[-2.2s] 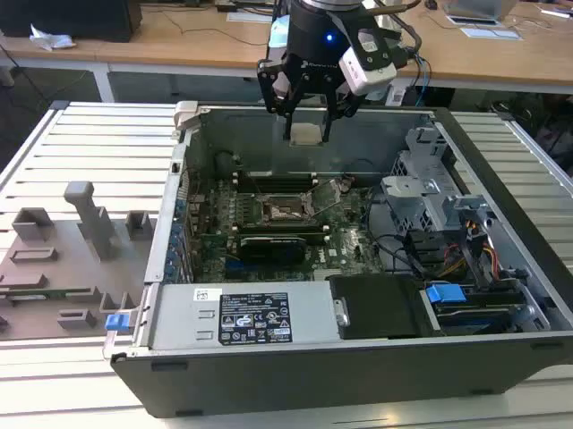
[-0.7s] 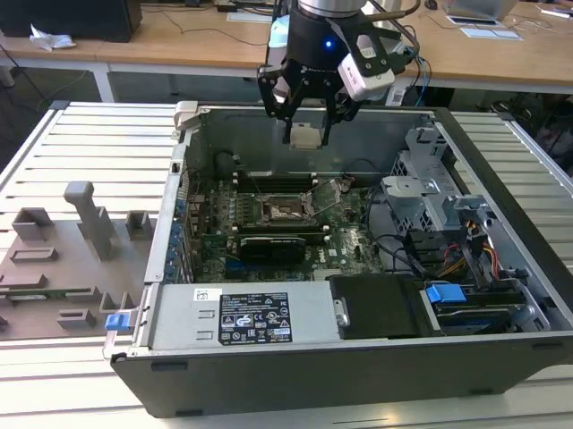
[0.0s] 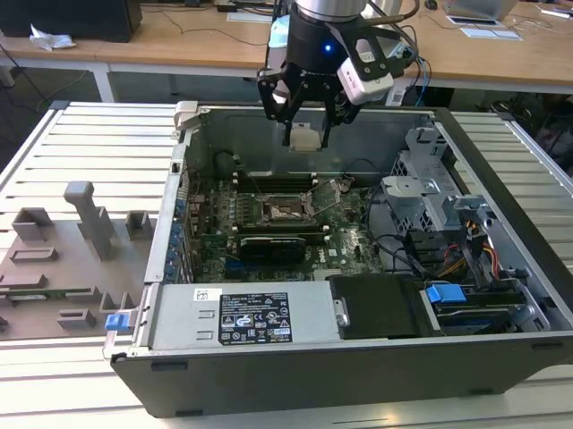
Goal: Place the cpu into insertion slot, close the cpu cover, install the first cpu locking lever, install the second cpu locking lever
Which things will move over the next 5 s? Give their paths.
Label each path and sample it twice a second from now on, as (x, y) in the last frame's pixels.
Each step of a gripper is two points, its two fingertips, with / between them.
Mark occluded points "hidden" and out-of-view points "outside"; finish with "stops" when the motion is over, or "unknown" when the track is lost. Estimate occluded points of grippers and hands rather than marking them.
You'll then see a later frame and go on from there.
silver square cpu: (305, 140) (305, 143) (304, 145) (304, 147) (304, 149) (303, 151) (303, 154) (303, 156) (303, 159) (301, 165) (300, 168)
gripper: (320, 145)/(289, 144) (320, 147)/(289, 146) (320, 149)/(289, 148) (319, 151)/(289, 150) (319, 153)/(289, 152) (319, 155)/(288, 154) (318, 158)/(288, 157) (318, 160)/(288, 159) (317, 164)/(288, 163) (316, 169)/(287, 168) (315, 171)/(286, 170)

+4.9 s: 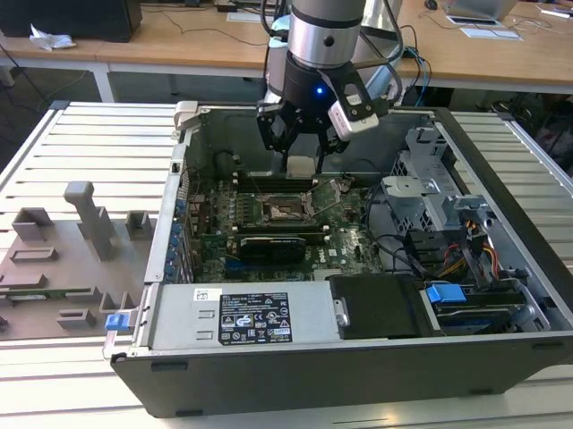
gripper: (315, 171)/(286, 170) (312, 172)/(284, 171) (310, 175)/(282, 174) (310, 175)/(282, 174) (310, 176)/(282, 174) (310, 177)/(282, 173) (311, 178)/(283, 173) stops

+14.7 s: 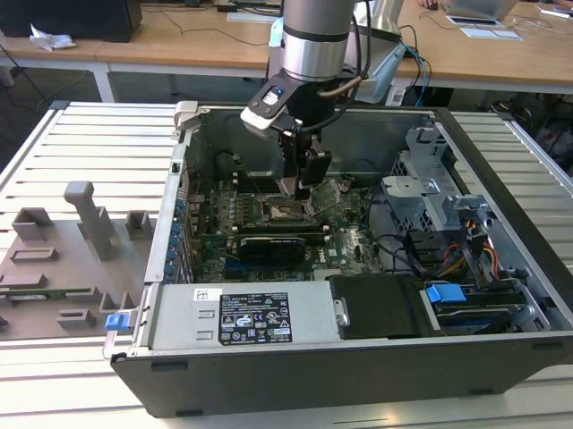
silver square cpu: (294, 187) (294, 187) (293, 186) (293, 185) (293, 183) (293, 182) (292, 179) (292, 175) (292, 171) (292, 168) (292, 165)
gripper: (301, 198)/(291, 181) (300, 199)/(292, 181) (298, 199)/(292, 181) (297, 196)/(292, 178) (296, 196)/(292, 177) (295, 194)/(292, 176) (295, 190)/(291, 173) (294, 187)/(291, 169) (294, 183)/(290, 165) (293, 178)/(290, 162) (293, 175)/(289, 159)

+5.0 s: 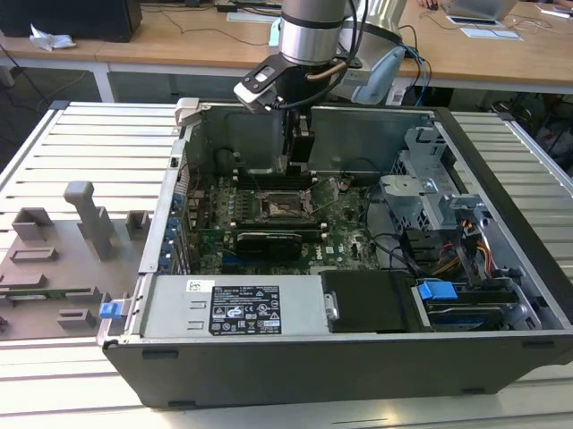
silver square cpu: (292, 165) (292, 169) (292, 173) (292, 176) (291, 180) (290, 185) (289, 189) (287, 193) (287, 197) (286, 200) (286, 204)
gripper: (293, 175)/(289, 159) (294, 175)/(291, 159) (295, 181)/(291, 164) (295, 188)/(291, 171) (290, 195)/(287, 177) (289, 199)/(286, 182) (289, 202)/(286, 184) (289, 204)/(286, 187) (288, 209)/(285, 192) (287, 213)/(284, 195) (286, 214)/(284, 197)

